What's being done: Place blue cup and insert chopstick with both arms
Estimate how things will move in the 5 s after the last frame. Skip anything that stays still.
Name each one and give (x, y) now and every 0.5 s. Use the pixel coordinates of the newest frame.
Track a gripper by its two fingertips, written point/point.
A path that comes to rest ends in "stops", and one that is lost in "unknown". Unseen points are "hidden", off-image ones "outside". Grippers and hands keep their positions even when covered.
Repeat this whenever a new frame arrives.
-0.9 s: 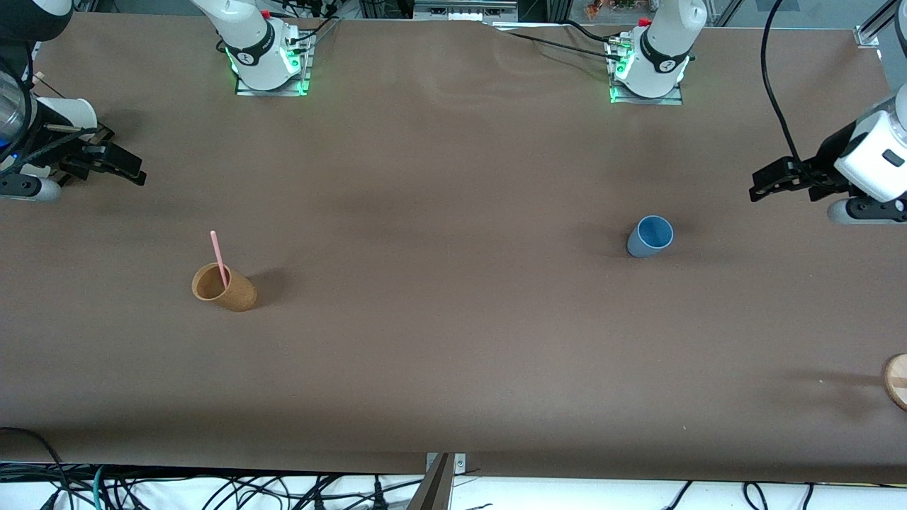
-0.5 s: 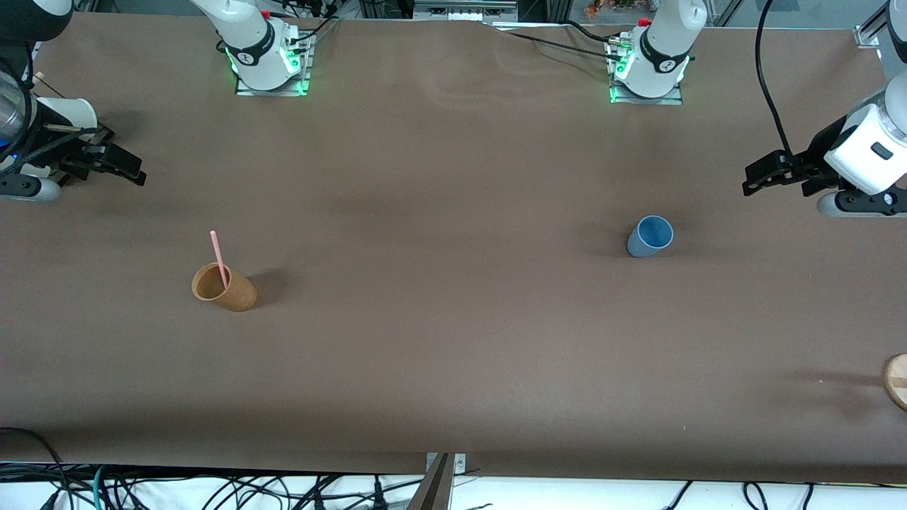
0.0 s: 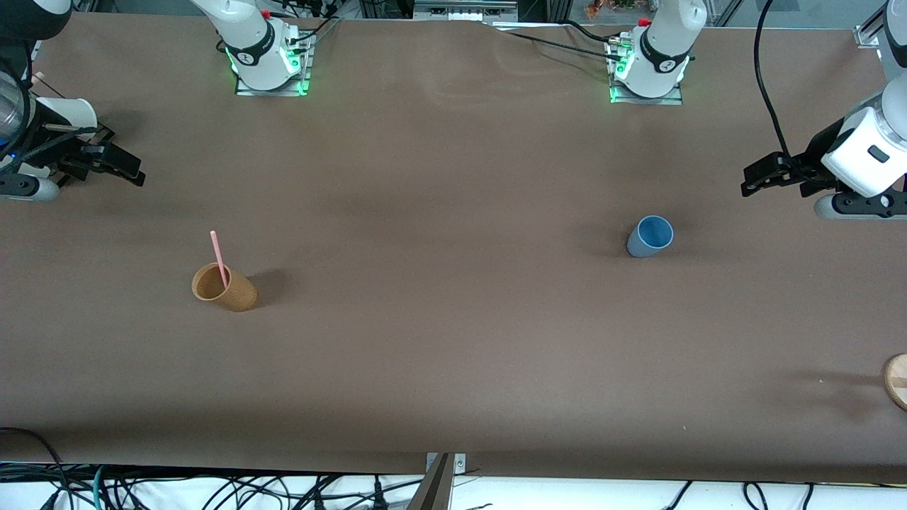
blue cup: (651, 237) (651, 237) (651, 237) (651, 237) (651, 237) (651, 237) (651, 237) (651, 237) (650, 237) (638, 238) (533, 231)
pink chopstick: (221, 264) (221, 264) (221, 264) (221, 264) (221, 264) (221, 264) (221, 264) (221, 264) (222, 268) (217, 269) (193, 251)
robot's left gripper: (744, 191)/(798, 192) (743, 191)/(798, 192) (734, 201)/(786, 201) (704, 237)/(750, 237) (683, 251)/(725, 256) (674, 242)/(715, 248) (664, 235)/(703, 241) (654, 234)/(685, 237) (667, 236)/(669, 237) (654, 237)/(656, 237) (548, 228)/(551, 228)
robot's right gripper: (88, 176)/(140, 181) (90, 182)/(142, 187) (92, 183)/(144, 188) (104, 193)/(154, 198) (145, 207)/(190, 213) (179, 226)/(219, 231) (200, 249)/(234, 253) (209, 251)/(230, 254) (217, 253)/(221, 253) (207, 245)/(211, 246) (177, 221)/(182, 221)

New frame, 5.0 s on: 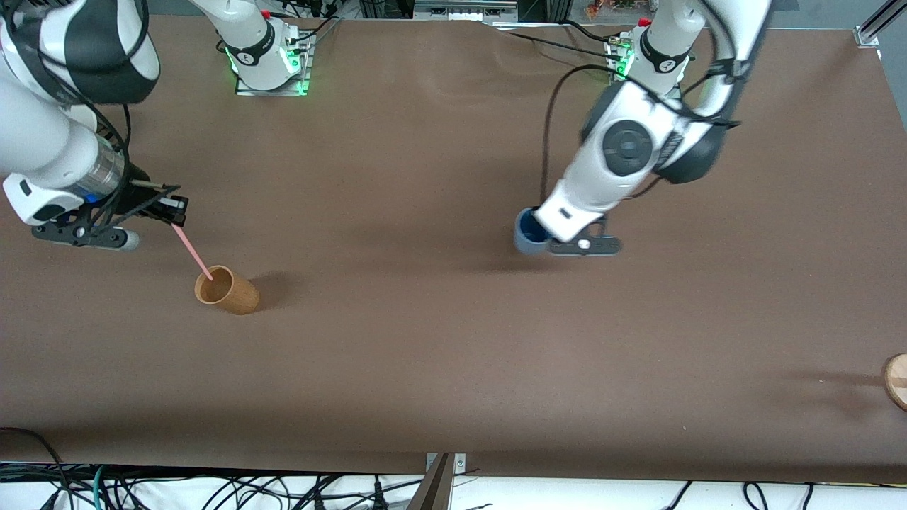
blue cup: (533, 231) hidden hidden hidden (442, 262) stops
pink chopstick: (193, 251) (243, 235) (275, 225) (294, 220) (329, 212) (384, 215) (422, 229) (423, 237) (425, 246) stops
robot's left gripper: (548, 228)/(551, 228) (465, 240)/(467, 240) (455, 257)/(458, 257) (439, 259)/(464, 256) (470, 256)/(514, 253) (598, 255)/(648, 258) (719, 220)/(776, 225) (753, 180)/(811, 184) (750, 178)/(806, 182) (742, 177)/(798, 183) (742, 178)/(799, 184)
robot's right gripper: (177, 221)/(182, 221) (244, 201)/(249, 202) (260, 197)/(265, 198) (284, 188)/(289, 189) (307, 181)/(311, 181) (375, 187)/(379, 187) (409, 206)/(413, 206) (396, 218)/(416, 219) (328, 228)/(375, 227) (186, 233)/(238, 225) (88, 198)/(143, 196)

